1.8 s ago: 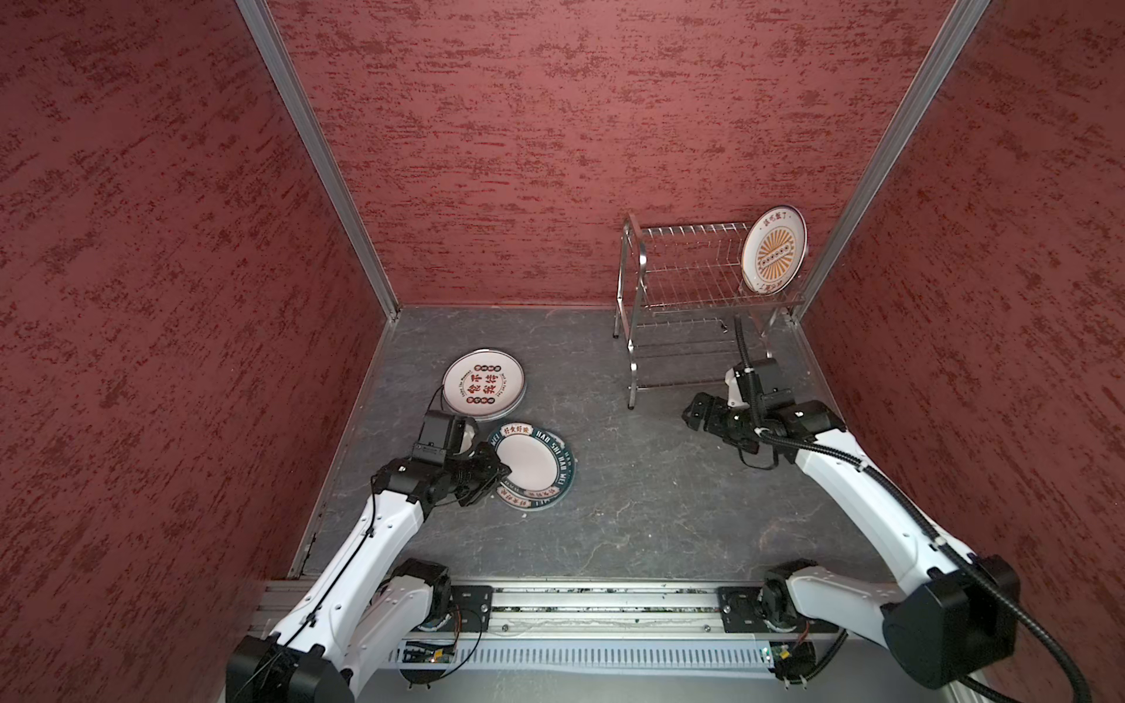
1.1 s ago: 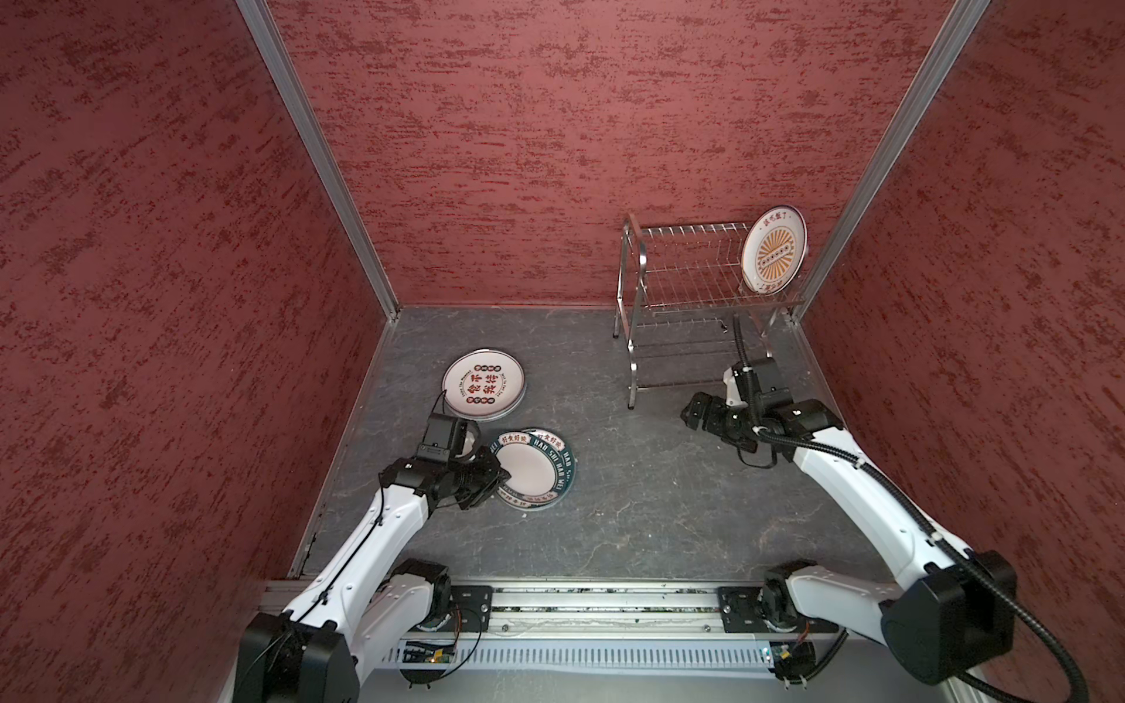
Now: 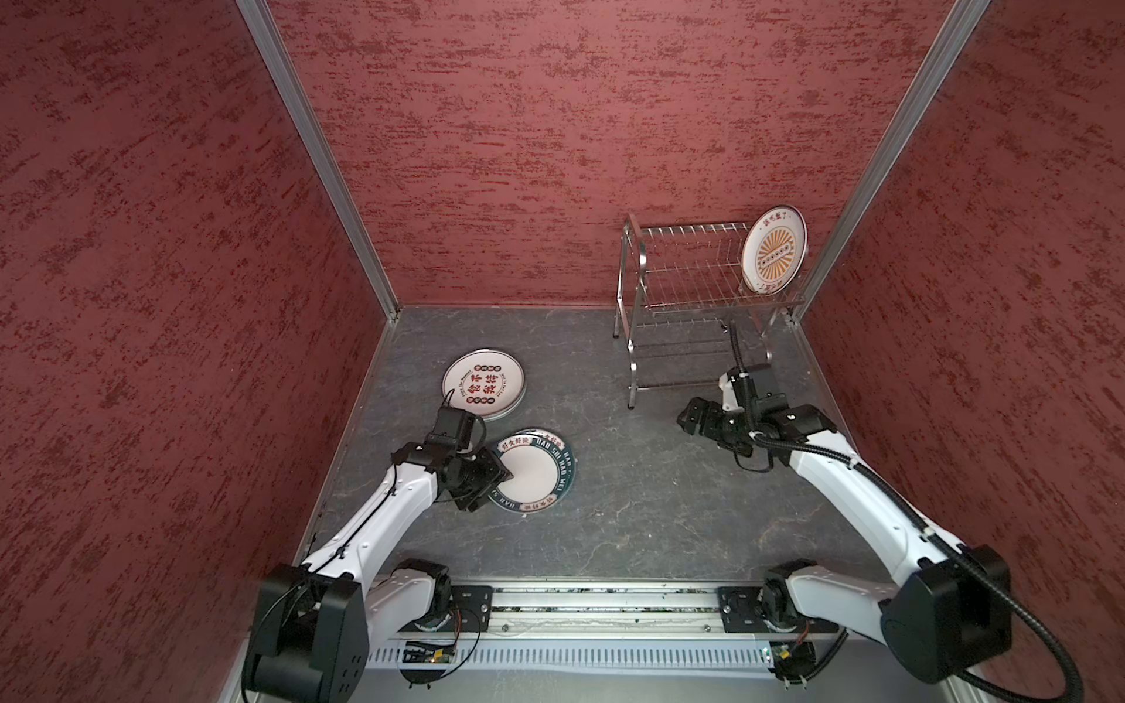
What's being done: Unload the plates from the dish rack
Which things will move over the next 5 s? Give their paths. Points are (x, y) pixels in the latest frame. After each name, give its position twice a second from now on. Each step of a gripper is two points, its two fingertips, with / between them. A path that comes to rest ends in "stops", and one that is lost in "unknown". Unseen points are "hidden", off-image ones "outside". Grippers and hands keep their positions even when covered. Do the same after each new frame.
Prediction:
robot's left gripper: (493, 495)/(512, 476) (494, 492)/(516, 471) (490, 495)/(518, 472) (482, 483)/(518, 454) (475, 475)/(511, 445) stops
robot's right gripper: (678, 420)/(716, 436) (678, 421)/(716, 437) (679, 420)/(717, 435) (710, 340)/(756, 353) (784, 255)/(831, 278) (775, 259)/(812, 278) (771, 256)/(798, 270) (774, 258)/(794, 267) (771, 264)/(784, 269) stops

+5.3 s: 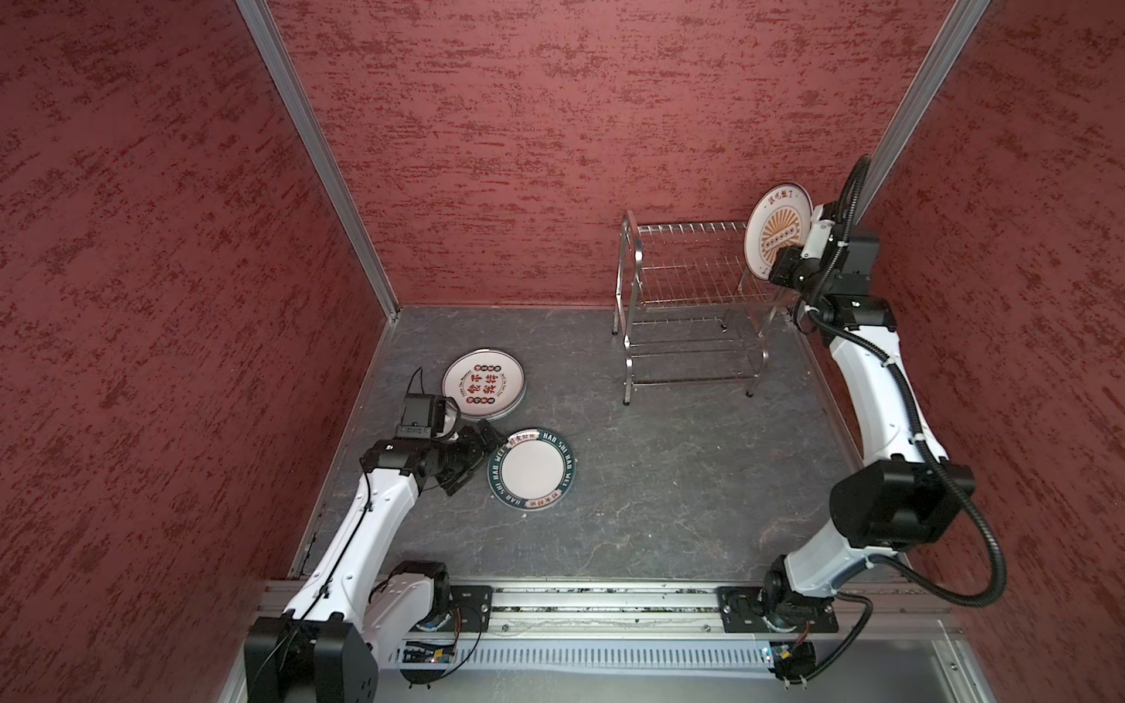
white plate with orange sunburst: (779, 232) (817, 207) (853, 276) (795, 364) (717, 419) (695, 415) (684, 408) (677, 409) (584, 424) (532, 460) (527, 468)
robot's left gripper: (474, 472)/(506, 441) (471, 466)/(503, 436) (480, 447)/(509, 422) (514, 452)/(547, 434) (555, 456)/(588, 444) (610, 428)/(635, 419) (648, 417)/(656, 413) (645, 418)/(647, 417) (559, 438)/(561, 436) (509, 474)/(511, 472) (502, 480)/(508, 474)
robot's right gripper: (785, 251)/(789, 252) (818, 233)/(823, 234) (860, 280)/(865, 281) (794, 389)/(798, 391) (718, 440)/(719, 442) (697, 432)/(698, 434) (687, 425)/(688, 427) (677, 418)/(681, 429) (683, 405)/(704, 426) (700, 425)/(734, 447) (700, 427)/(735, 448)

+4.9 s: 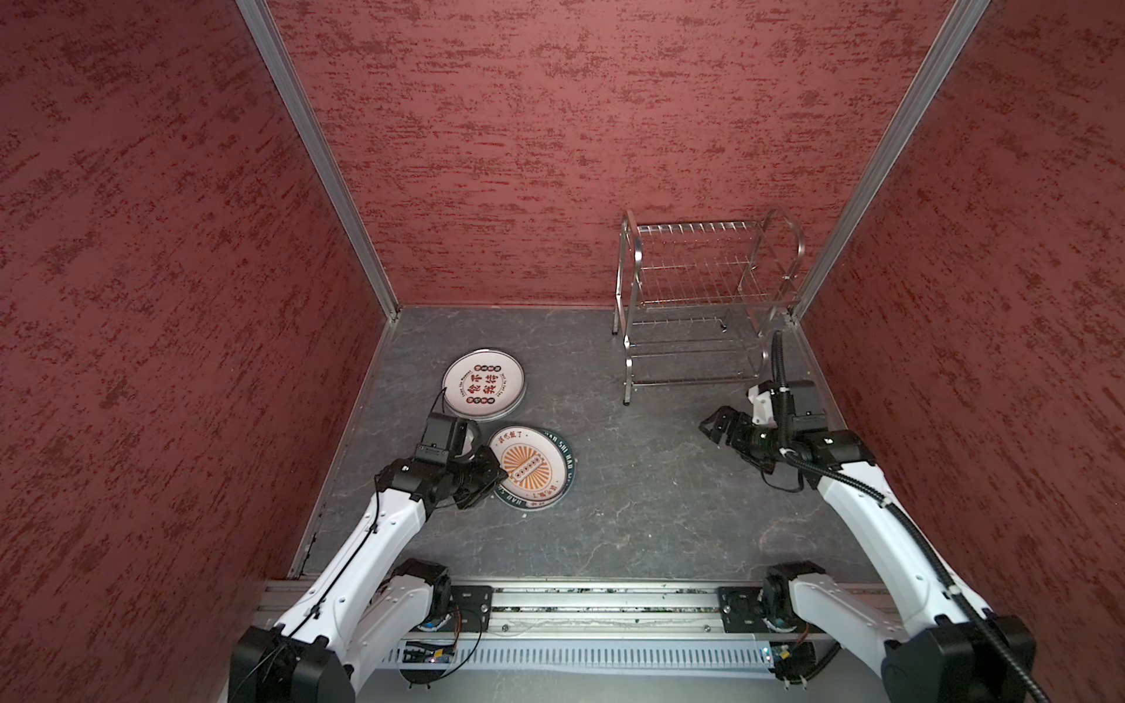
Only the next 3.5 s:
robot's left gripper: (504, 478)/(507, 475) (493, 493)/(510, 477) (492, 493)/(514, 475) (473, 470)/(514, 445) (438, 429)/(484, 411) (431, 422)/(479, 415) (419, 425)/(463, 414) (436, 396)/(478, 392)
robot's right gripper: (700, 427)/(735, 448) (701, 427)/(736, 449) (702, 430)/(739, 451) (713, 413)/(751, 432) (763, 408)/(809, 425) (771, 418)/(818, 438) (751, 405)/(795, 420) (754, 390)/(796, 406)

